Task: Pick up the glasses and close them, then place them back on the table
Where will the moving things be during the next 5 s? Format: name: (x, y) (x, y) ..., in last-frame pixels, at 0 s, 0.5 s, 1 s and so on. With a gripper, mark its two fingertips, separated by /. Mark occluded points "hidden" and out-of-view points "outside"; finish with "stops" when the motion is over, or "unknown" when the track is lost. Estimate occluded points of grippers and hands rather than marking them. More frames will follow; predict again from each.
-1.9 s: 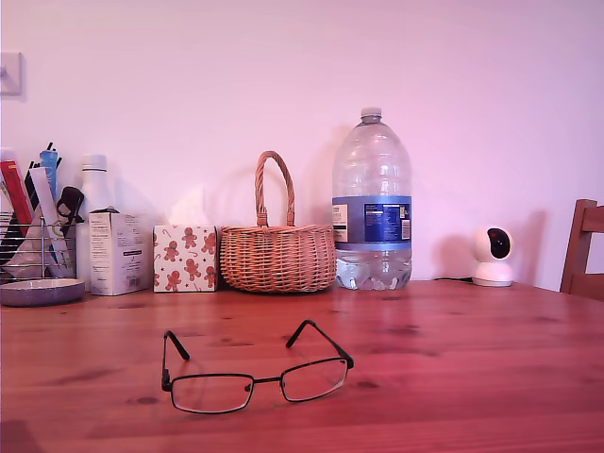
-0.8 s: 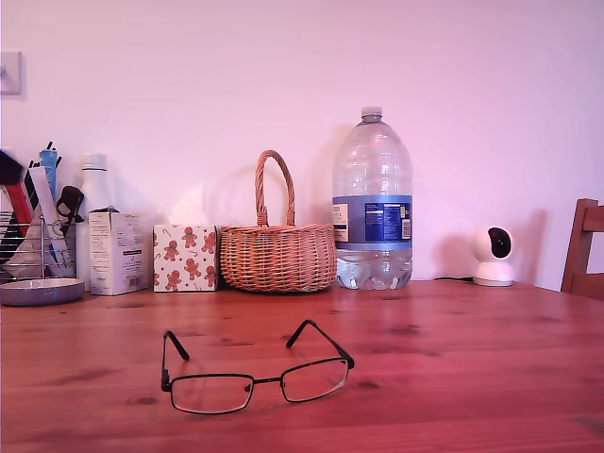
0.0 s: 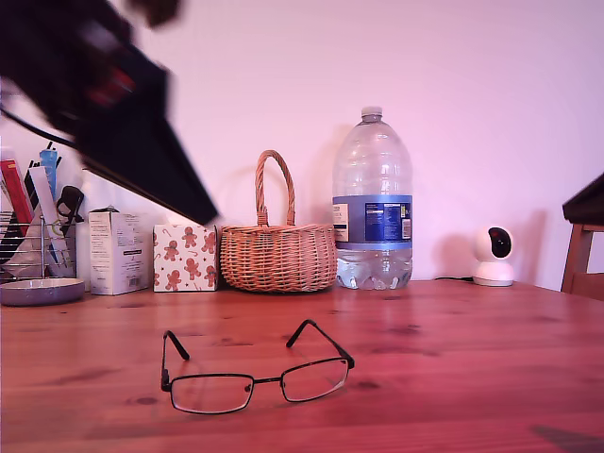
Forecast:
black-framed glasses: (258, 371) (258, 371) (258, 371) (258, 371) (258, 372) (256, 373) (251, 363) (264, 315) (285, 271) (296, 194) (288, 175)
robot's left gripper: (205, 218)/(205, 218) (245, 315)/(251, 326) (275, 360)/(282, 378) (274, 380)/(281, 399) (273, 396)/(278, 411) (274, 401)/(276, 405) (269, 390)/(270, 394) (276, 329)/(276, 331) (290, 249)/(290, 249) (291, 173)/(291, 172) (242, 76)/(242, 75)
robot's right gripper: (568, 215)/(569, 216) (563, 202)/(564, 203) (566, 203)/(566, 203) (567, 203)/(568, 204) (567, 203)/(568, 204) (567, 203)/(568, 204) (567, 203)/(568, 204) (555, 188)/(556, 189) (549, 161)/(550, 162) (526, 108)/(536, 117) (461, 59)/(476, 61)

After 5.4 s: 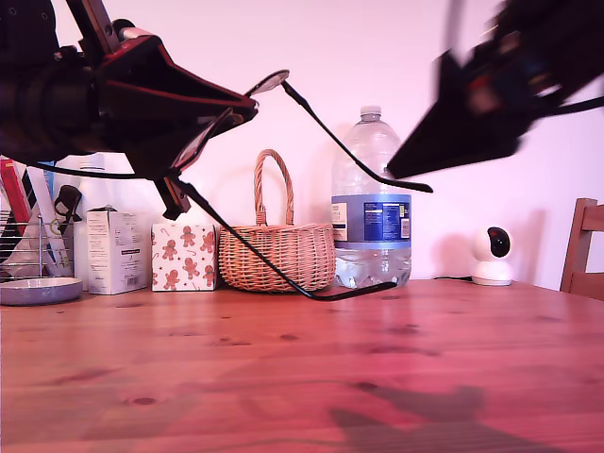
black-framed glasses: (278, 172) (272, 174) (256, 185) (238, 190) (229, 160) (229, 153) (236, 135) (240, 119) (232, 107) (234, 149) (240, 214)
robot's left gripper: (250, 110)/(249, 108) (251, 109)/(250, 107) (255, 131)/(255, 130) (239, 141)/(238, 140) (228, 93)/(228, 92) (232, 90)/(232, 89) (240, 86)/(240, 85) (240, 86)/(240, 85) (240, 86)/(240, 85) (247, 174)/(247, 172) (256, 222)/(256, 221)
robot's right gripper: (388, 172)/(409, 154) (328, 229)/(348, 211) (239, 216)/(266, 212) (275, 217)/(300, 213) (280, 248)/(295, 224) (272, 306)/(286, 274) (291, 264)/(302, 228) (331, 210)/(344, 175) (352, 138)/(366, 107) (406, 193)/(417, 184) (339, 89)/(339, 89)

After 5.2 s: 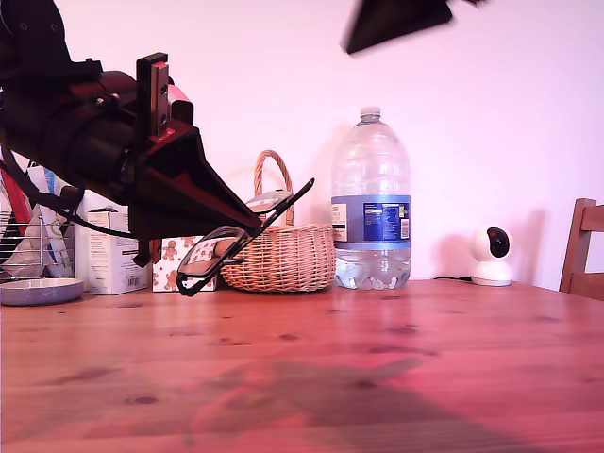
black-framed glasses: (243, 240) (243, 240) (249, 289) (256, 329) (264, 363) (263, 373) (264, 377) (252, 358) (239, 375) (254, 346) (251, 355)
robot's left gripper: (256, 228)/(256, 227) (256, 227)/(256, 226) (261, 273)/(262, 272) (269, 338)/(269, 337) (280, 353)/(280, 352) (275, 370)/(276, 369) (276, 379)/(288, 365) (266, 355)/(284, 336) (253, 379)/(273, 364) (264, 345)/(284, 333) (266, 356)/(287, 349)
robot's right gripper: (356, 56)/(357, 56) (485, 121)/(485, 121) (557, 131)/(557, 131) (568, 113)/(569, 113) (565, 110)/(566, 110) (561, 108)/(562, 108) (561, 108)/(562, 108) stops

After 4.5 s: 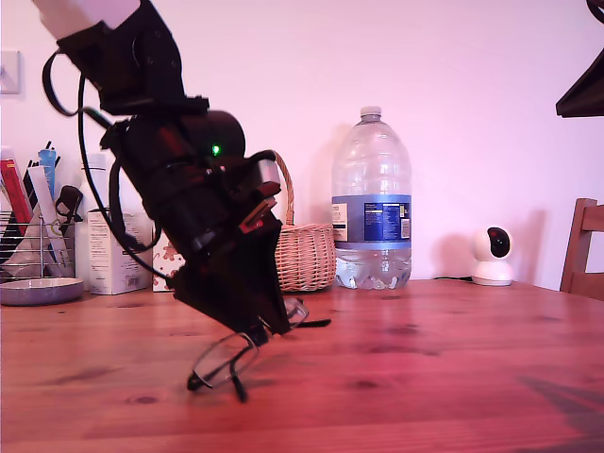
black-framed glasses: (254, 346) (251, 355) (260, 360) (267, 366) (274, 374) (268, 370) (299, 395) (315, 403) (335, 410) (354, 418) (361, 425)
robot's left gripper: (264, 345)/(284, 333) (266, 356)/(287, 349) (267, 356)/(287, 356) (278, 364)/(299, 361) (284, 381)/(304, 388) (272, 375)/(291, 387) (306, 397)/(319, 403) (325, 401)/(331, 405) (331, 390)/(340, 400) (360, 411)/(368, 427) (370, 427)/(377, 446)
robot's right gripper: (560, 107)/(561, 108) (558, 105)/(558, 105) (554, 102)/(555, 102) (551, 93)/(552, 94) (543, 90)/(544, 90) (542, 91)/(542, 91) (447, 181)/(448, 181) (414, 303)/(414, 278) (410, 356)/(406, 321) (410, 362)/(404, 325) (413, 407)/(404, 367)

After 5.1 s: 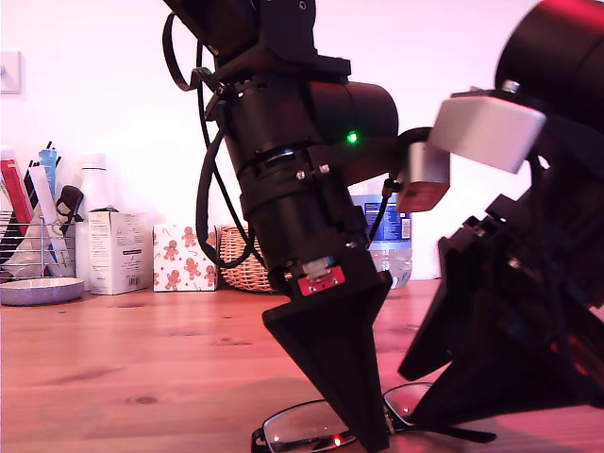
black-framed glasses: (362, 427) (356, 429) (355, 427) (350, 424) (345, 421) (341, 417) (325, 408) (309, 399) (293, 390) stops
robot's left gripper: (372, 428)/(379, 448) (359, 431)/(364, 451) (365, 428)/(371, 450) (349, 421)/(354, 445) (347, 421)/(352, 445) (345, 424)/(349, 447) (332, 416)/(336, 436) (290, 389)/(294, 402) (296, 388)/(303, 396) (301, 380)/(311, 389) (288, 374)/(298, 384)
robot's right gripper: (410, 418)/(401, 376) (390, 405)/(383, 353) (385, 413)/(379, 348) (373, 419)/(369, 355) (371, 424)/(367, 359) (387, 415)/(380, 353) (407, 394)/(405, 338) (424, 417)/(421, 357) (431, 406)/(433, 348) (443, 398)/(447, 343) (442, 398)/(447, 343)

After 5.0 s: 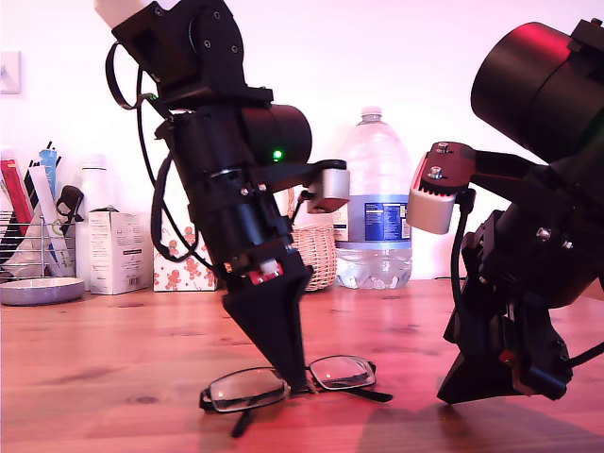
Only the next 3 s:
robot's left gripper: (288, 374)/(298, 384) (281, 298)/(293, 297) (261, 225)/(261, 225) (238, 124)/(238, 124) (190, 122)/(190, 122) (82, 134)/(83, 134) outside
robot's right gripper: (442, 398)/(447, 343) (442, 398)/(447, 342) (431, 364)/(439, 347) (440, 337)/(440, 336) (525, 266)/(526, 266) (583, 124)/(584, 124) outside

